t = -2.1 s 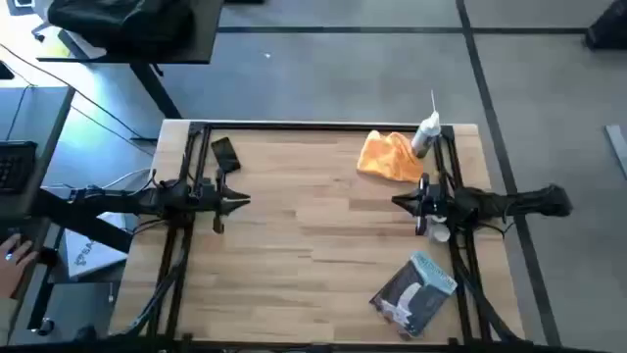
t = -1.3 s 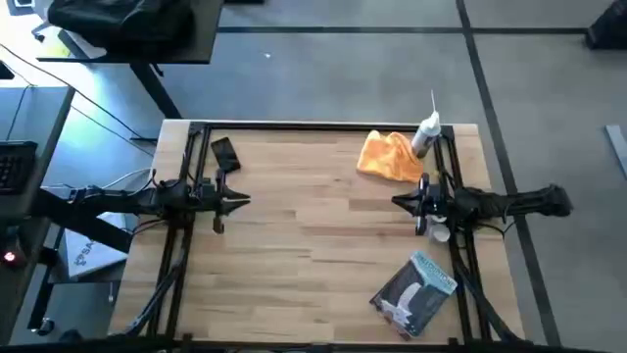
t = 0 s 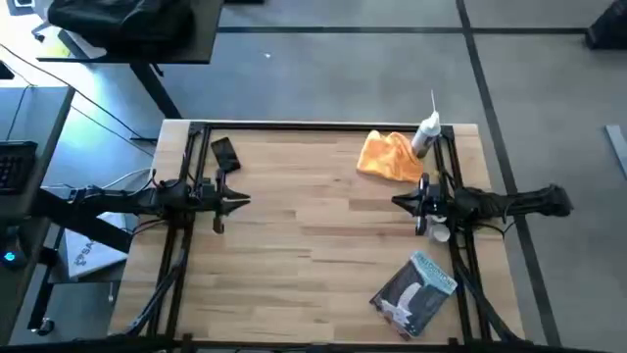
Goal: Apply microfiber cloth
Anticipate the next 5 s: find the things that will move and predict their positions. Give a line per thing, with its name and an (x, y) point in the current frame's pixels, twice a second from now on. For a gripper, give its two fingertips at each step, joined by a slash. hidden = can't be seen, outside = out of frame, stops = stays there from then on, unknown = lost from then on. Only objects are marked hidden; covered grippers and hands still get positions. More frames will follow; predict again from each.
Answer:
right gripper: (392, 198)/(392, 201) (391, 194)/(391, 197) (391, 190)/(391, 193) (390, 185)/(390, 188) (354, 179)/(354, 182) (336, 175)/(336, 178) (331, 172)/(331, 175) (328, 171)/(328, 174) (328, 171)/(328, 174) (327, 173)/(327, 176) (324, 180)/(324, 183)

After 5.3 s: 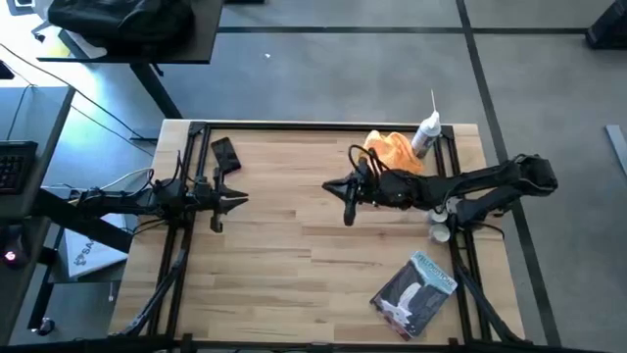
orange microfiber cloth: (389, 158) (389, 158) (389, 158) (388, 157) (381, 159) (352, 179) (312, 213) (286, 232) (279, 235) (278, 228) (278, 218)
left gripper: (249, 195)/(249, 199) (249, 195)/(249, 199) (249, 195)/(249, 199) (245, 193)/(245, 197) (229, 190)/(229, 194) (228, 189)/(229, 193) (249, 195)/(248, 199) (262, 212)/(261, 216) (264, 212)/(263, 216) (258, 197)/(258, 212) (251, 180)/(252, 209)
right gripper: (322, 184)/(322, 187) (354, 189)/(355, 194) (378, 164)/(378, 174) (382, 162)/(382, 169) (375, 166)/(375, 171) (353, 183)/(353, 188) (322, 212)/(322, 216) (295, 228)/(295, 232) (288, 230)/(288, 234) (287, 222)/(286, 226) (287, 213)/(285, 217)

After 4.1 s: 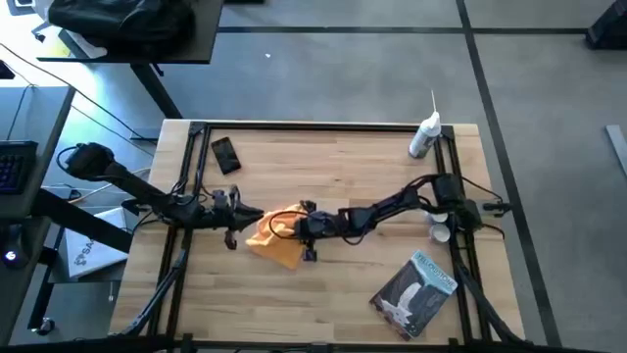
orange microfiber cloth: (278, 235) (278, 226) (278, 216) (278, 214) (278, 214) (279, 215) (279, 217) (280, 219) (282, 224) (262, 220) (257, 219)
smartphone with pink back: (225, 155) (225, 155) (225, 155) (225, 155) (225, 155) (234, 158) (254, 166) (274, 174) stops
left gripper: (265, 211)/(264, 215) (257, 194)/(257, 212) (249, 177)/(250, 209) (235, 162)/(243, 182) (218, 158)/(240, 165) (224, 164)/(246, 161) (244, 172)/(266, 167) (265, 180)/(285, 173) (272, 204)/(281, 204) (258, 206)/(265, 209) (260, 193)/(273, 194)
right gripper: (287, 229)/(287, 233) (287, 220)/(286, 224) (287, 211)/(285, 216) (293, 208)/(289, 218) (299, 208)/(293, 226) (303, 211)/(297, 229) (308, 208)/(304, 228) (313, 205)/(311, 227) (315, 200)/(314, 222) stops

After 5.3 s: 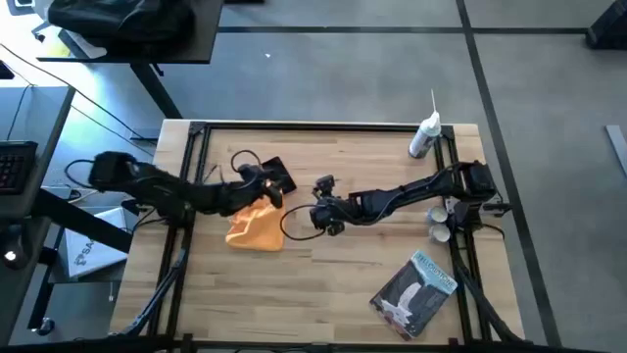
smartphone with pink back: (278, 176) (278, 176) (286, 183) (295, 190) (309, 202) (325, 222) (329, 222) (331, 223) (331, 226) (333, 227) (343, 225)
left gripper: (265, 183)/(282, 183) (268, 183)/(288, 178) (277, 190)/(296, 185) (286, 197)/(305, 192) (297, 206)/(315, 203) (305, 215)/(314, 222) (315, 221)/(319, 230) (322, 225)/(323, 235) (323, 225)/(324, 235) (321, 225)/(322, 238) (319, 223)/(319, 242)
right gripper: (313, 199)/(317, 221) (327, 204)/(324, 225) (328, 208)/(329, 228) (328, 212)/(332, 232) (328, 218)/(332, 237) (324, 226)/(332, 241) (323, 229)/(334, 237) (322, 232)/(335, 236) (322, 232)/(334, 236) (324, 231)/(334, 235) (334, 226)/(341, 231)

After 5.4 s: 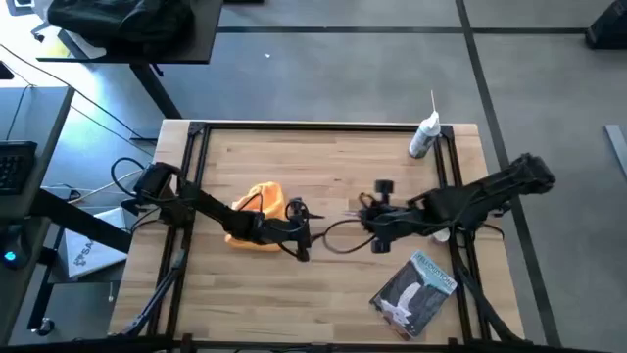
smartphone with pink back: (364, 217) (355, 211) (344, 208) (333, 214) (332, 215) (331, 214) (324, 211) (310, 205) (304, 200) stops
left gripper: (325, 217)/(323, 234) (326, 203)/(324, 220) (328, 192)/(325, 209) (329, 196)/(326, 211) (329, 200)/(327, 211) (329, 202)/(328, 209) (325, 201)/(324, 206) (314, 197)/(313, 200) (307, 191)/(306, 194) stops
right gripper: (359, 214)/(360, 220) (350, 207)/(350, 212) (340, 202)/(340, 207) (329, 206)/(329, 211) (328, 206)/(328, 211) (329, 204)/(328, 211) (340, 191)/(335, 203) (368, 164)/(362, 178) (404, 133)/(408, 152) (413, 126)/(431, 140) (417, 128)/(437, 137)

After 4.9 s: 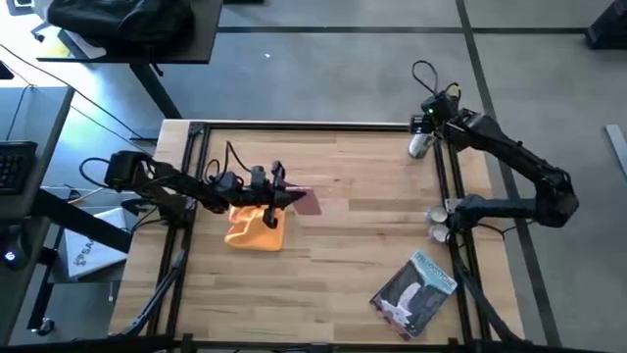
smartphone with pink back: (304, 200) (304, 200) (304, 200) (304, 198) (303, 190) (302, 187) (301, 185) stops
white bottle with nozzle: (425, 134) (425, 134) (425, 134) (421, 141) (394, 175) (365, 215) (365, 222) (365, 230) (364, 236) (360, 240) (356, 243)
left gripper: (307, 192)/(306, 195) (307, 192)/(306, 195) (307, 193)/(306, 196) (307, 191)/(306, 194) (309, 179)/(308, 182) (308, 175)/(307, 178) (307, 172)/(307, 175) (306, 170)/(306, 173) stops
right gripper: (416, 128)/(437, 137) (417, 128)/(435, 136) (418, 129)/(434, 136) (415, 136)/(430, 144) (391, 166)/(402, 178) (367, 204)/(376, 218) (364, 212)/(375, 226) (361, 221)/(373, 234) (358, 228)/(372, 241) (355, 231)/(368, 244) (351, 233)/(364, 247)

